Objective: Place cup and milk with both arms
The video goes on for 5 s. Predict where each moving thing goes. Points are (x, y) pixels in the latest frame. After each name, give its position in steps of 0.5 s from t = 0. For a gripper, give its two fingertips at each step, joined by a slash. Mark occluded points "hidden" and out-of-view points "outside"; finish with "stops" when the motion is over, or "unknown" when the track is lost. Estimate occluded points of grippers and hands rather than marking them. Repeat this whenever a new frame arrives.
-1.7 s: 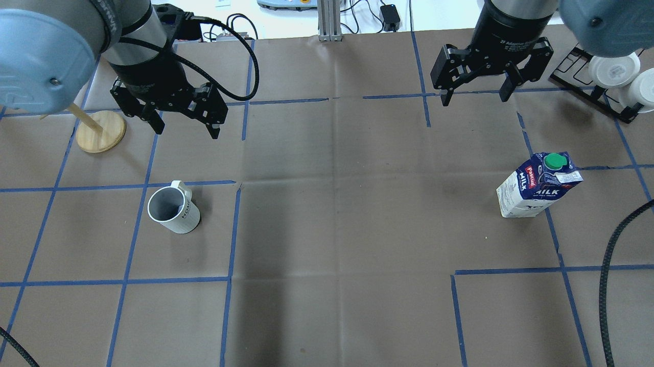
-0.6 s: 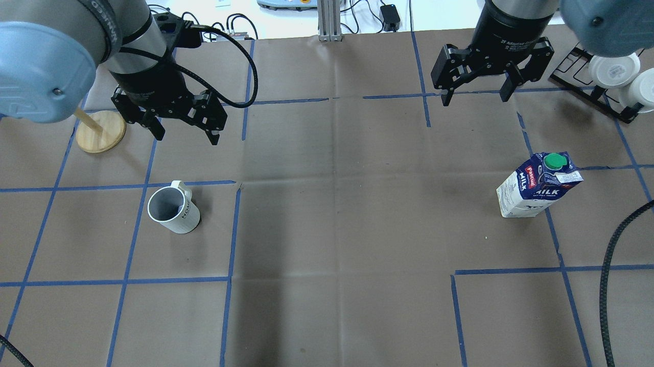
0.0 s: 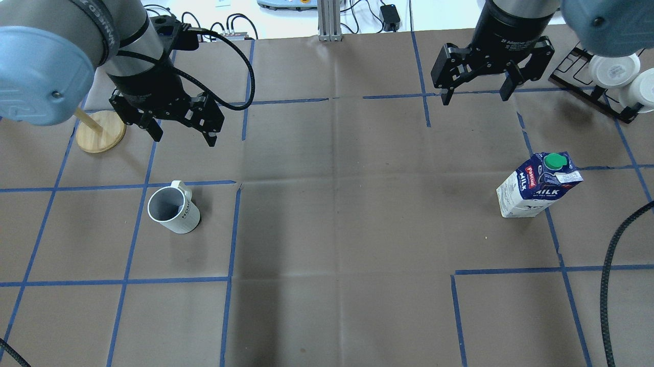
white mug: (175, 209) (175, 209) (175, 209) (175, 209) (175, 209) (175, 209) (175, 203) (176, 178) (215, 131) (279, 98) (304, 100)
robot's left gripper: (162, 138)/(211, 143) (151, 149)/(194, 155) (134, 168)/(176, 171) (124, 179)/(164, 180) (130, 190)/(167, 191) (138, 200)/(171, 200) (152, 210)/(165, 210) (155, 186)/(156, 186) (193, 131)/(194, 131) (264, 94)/(265, 94) (292, 98)/(293, 98)

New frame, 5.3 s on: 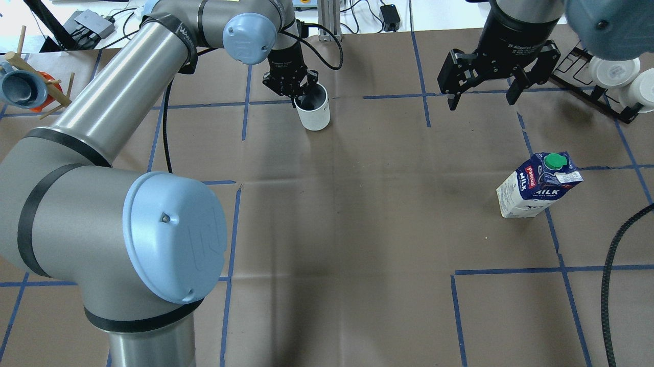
robot's left gripper: (295, 105)/(296, 104) (297, 108)/(298, 108) (294, 110)/(302, 110) (279, 100)/(305, 100) (228, 96)/(271, 98) (173, 146)/(224, 146) (153, 158)/(206, 157) (144, 160)/(197, 158) stops
robot's right gripper: (454, 105)/(507, 101) (462, 104)/(515, 99) (468, 103)/(521, 98) (501, 102)/(554, 96) (553, 117)/(604, 112) (544, 135)/(592, 131) (529, 154)/(574, 150) (525, 169)/(569, 165) (530, 175)/(575, 170) (534, 169)/(566, 166) (539, 163)/(566, 160)

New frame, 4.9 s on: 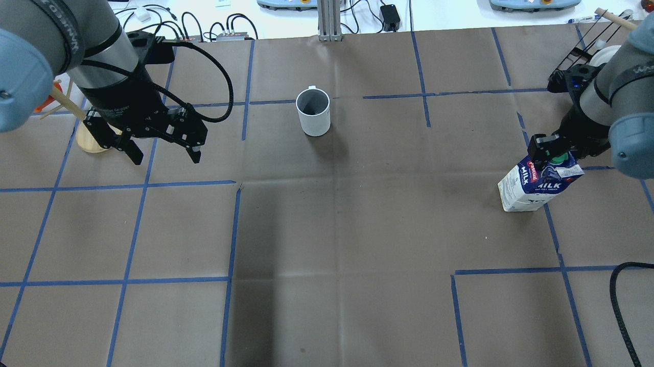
blue and white milk carton: (538, 180) (547, 155) (522, 129) (444, 109) (366, 89) (351, 95) stops
robot's right gripper: (537, 164)/(565, 162) (551, 137)/(580, 135) (531, 106)/(560, 104) (454, 71)/(481, 67) (358, 67)/(382, 64) (337, 79)/(359, 77) (339, 78)/(365, 75) (357, 61)/(399, 56) (414, 62)/(462, 54) (458, 107)/(512, 103) (466, 127)/(522, 126)

